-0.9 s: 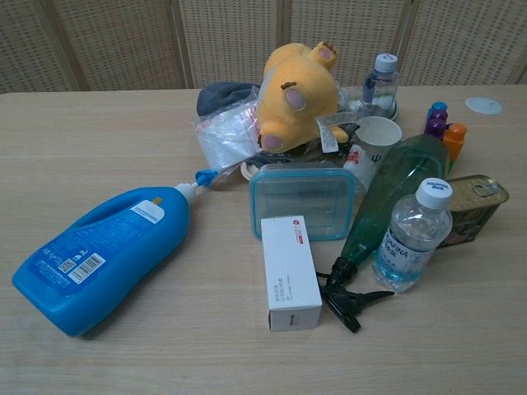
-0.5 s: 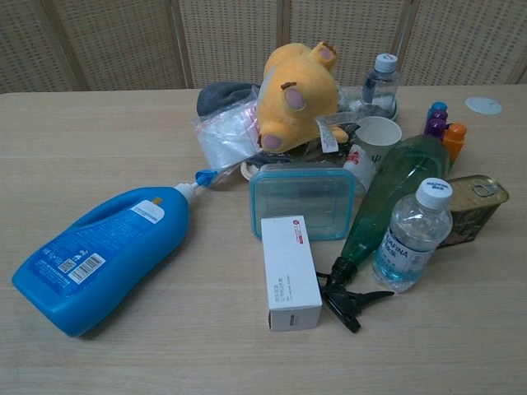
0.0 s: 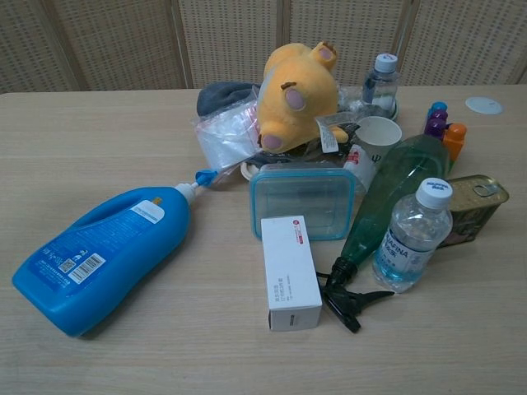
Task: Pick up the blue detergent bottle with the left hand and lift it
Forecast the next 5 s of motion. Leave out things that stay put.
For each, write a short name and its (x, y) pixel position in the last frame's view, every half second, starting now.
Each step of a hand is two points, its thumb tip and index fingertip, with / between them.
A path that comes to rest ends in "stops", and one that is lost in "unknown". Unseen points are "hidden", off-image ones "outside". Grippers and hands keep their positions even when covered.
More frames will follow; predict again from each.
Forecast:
blue detergent bottle: (107, 255) (107, 255) (107, 255) (120, 261) (144, 261) (146, 260) (146, 260) (146, 260) (148, 260) (141, 267) (158, 199)
left robot hand: outside (0, 226)/(69, 184) (20, 242)/(58, 232) (19, 278)/(68, 265) (0, 259)/(80, 211) (0, 226)/(70, 165) (36, 224)/(108, 161) (68, 222)/(133, 171) (81, 223)/(120, 188) (72, 230)/(93, 206) (75, 160)/(89, 133)

